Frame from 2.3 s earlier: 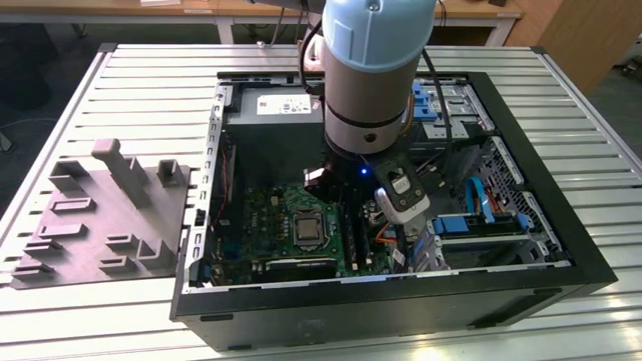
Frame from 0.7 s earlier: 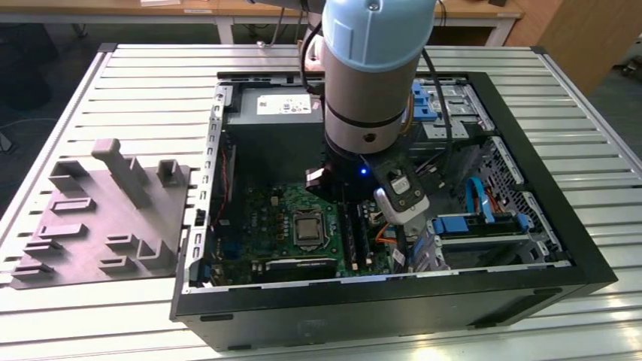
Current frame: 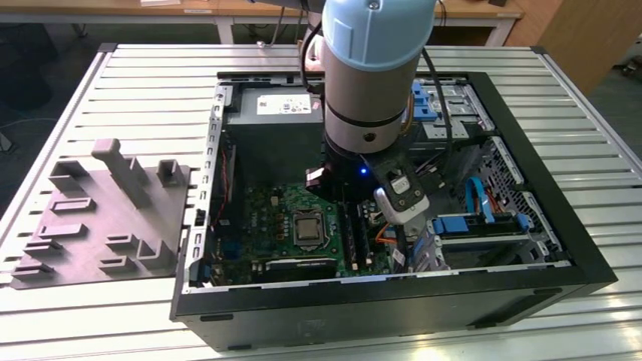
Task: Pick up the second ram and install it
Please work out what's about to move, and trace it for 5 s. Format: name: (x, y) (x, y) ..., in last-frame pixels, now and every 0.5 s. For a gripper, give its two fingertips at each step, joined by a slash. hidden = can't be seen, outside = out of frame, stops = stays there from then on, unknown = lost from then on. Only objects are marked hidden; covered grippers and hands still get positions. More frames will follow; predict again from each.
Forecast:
gripper: (353, 214)/(353, 214) (353, 214)/(353, 214) (353, 213)/(353, 213) (353, 210)/(352, 210) (351, 203)/(351, 203) (350, 197)/(350, 197) (350, 193)/(350, 193) stops

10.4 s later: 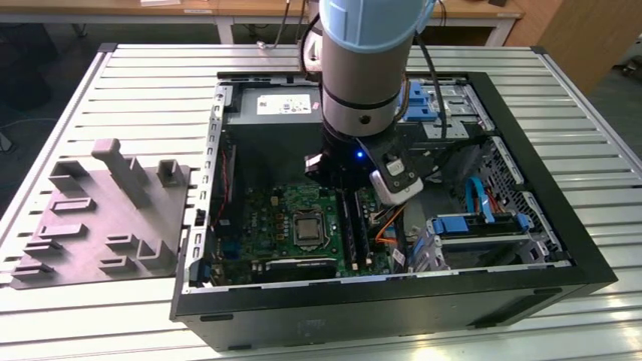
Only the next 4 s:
gripper: (351, 201)/(351, 201) (353, 211)/(352, 211) (354, 220)/(354, 220) (355, 226)/(355, 226) (356, 232)/(356, 232) (357, 237)/(357, 237) stops

